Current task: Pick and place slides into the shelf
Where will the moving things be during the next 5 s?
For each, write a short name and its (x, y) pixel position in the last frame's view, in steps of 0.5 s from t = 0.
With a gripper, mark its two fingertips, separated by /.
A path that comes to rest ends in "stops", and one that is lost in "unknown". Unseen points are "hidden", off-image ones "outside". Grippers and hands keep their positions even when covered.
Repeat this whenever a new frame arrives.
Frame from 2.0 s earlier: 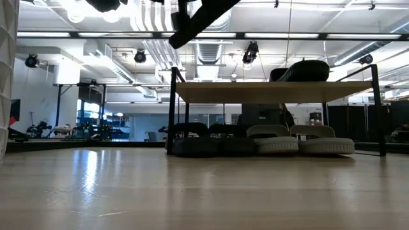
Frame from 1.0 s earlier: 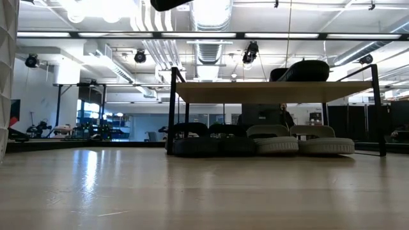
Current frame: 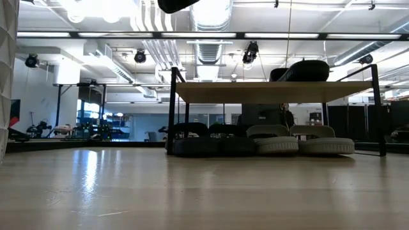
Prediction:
black slide sandal: (181, 1) (183, 2) (190, 3) (216, 6) (186, 0) (225, 7) (243, 27) (234, 57) (227, 70) (221, 75) (219, 76)
robot's left gripper: outside outside outside outside outside (188, 6)/outside (188, 22)/(192, 12) (180, 29)/(184, 20) (179, 30)/(182, 22) (181, 35)/(185, 27) (188, 44)/(189, 40)
robot's right gripper: outside outside outside outside outside outside outside (240, 38)/(240, 38) (238, 52)/(239, 55) (234, 59)/(238, 66) (248, 38)/(249, 39)

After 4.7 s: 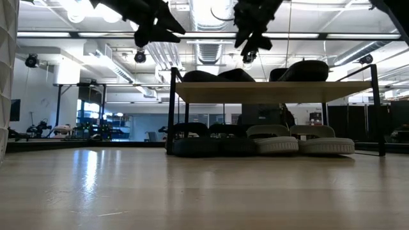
black slide sandal: (219, 76) (219, 76) (219, 76) (219, 76) (219, 75) (230, 73) stops
robot's left gripper: (181, 39)/(185, 31) (194, 53)/(194, 52) (198, 69)/(198, 69) (199, 86)/(199, 86) (198, 87)/(198, 87) (222, 70)/(222, 70) (206, 63)/(206, 63) (192, 49)/(192, 49) stops
robot's right gripper: (235, 49)/(240, 56) (255, 29)/(255, 29) (261, 7)/(261, 7) outside outside outside (278, 6)/(278, 6) (339, 60)/(339, 60) (329, 84)/(329, 84) (301, 93)/(301, 93) (320, 79)/(320, 79)

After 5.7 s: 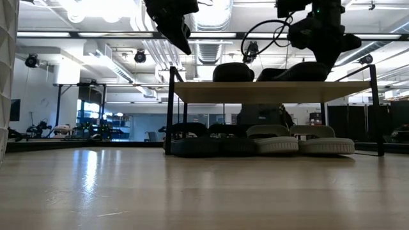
black slide sandal: (294, 73) (287, 73) (283, 73) stops
robot's left gripper: (190, 51)/(190, 51) (190, 52)/(190, 52) (190, 52)/(190, 52) (199, 68)/(199, 68) (214, 71)/(214, 71) (218, 70)/(218, 70) (205, 63)/(205, 63) (200, 43)/(200, 43) (199, 42)/(199, 42) (196, 45)/(196, 45) (197, 45)/(197, 45)
robot's right gripper: (325, 76)/(325, 76) (313, 80)/(313, 80) (310, 77)/(310, 77) (326, 63)/(326, 63) (325, 63)/(325, 63) (325, 62)/(325, 62) (315, 69)/(315, 70) (309, 73)/(309, 73) (282, 81)/(282, 81) (281, 90)/(281, 90) (279, 87)/(279, 87)

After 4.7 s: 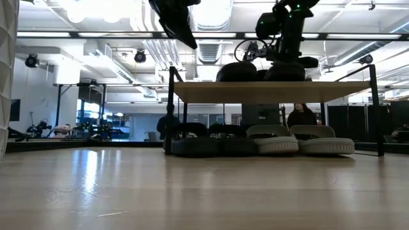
black slide sandal: (237, 72) (227, 71) (227, 71) (227, 71) (227, 71) (227, 71) stops
robot's left gripper: (196, 45)/(196, 45) (196, 45)/(196, 45) (198, 38)/(198, 38) (214, 52)/(214, 52) (219, 58)/(219, 58) (234, 63)/(234, 63) (241, 61)/(241, 61) (226, 28)/(226, 28) outside outside outside
robot's right gripper: (281, 89)/(281, 89) (288, 82)/(288, 82) (326, 54)/(326, 54) (333, 57)/(333, 57) (333, 57)/(333, 57) (332, 57)/(332, 57) (331, 57)/(331, 57) (319, 51)/(319, 51) (286, 6)/(286, 6) outside outside

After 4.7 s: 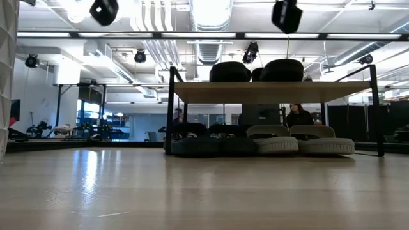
robot's left gripper: outside outside (83, 6)/(83, 6) (90, 53)/(90, 53) (88, 84)/(88, 84) (87, 87)/(87, 87) stops
robot's right gripper: outside (298, 2)/(298, 2) (329, 9)/(329, 9) (326, 28)/(326, 28) (329, 34)/(329, 34) stops

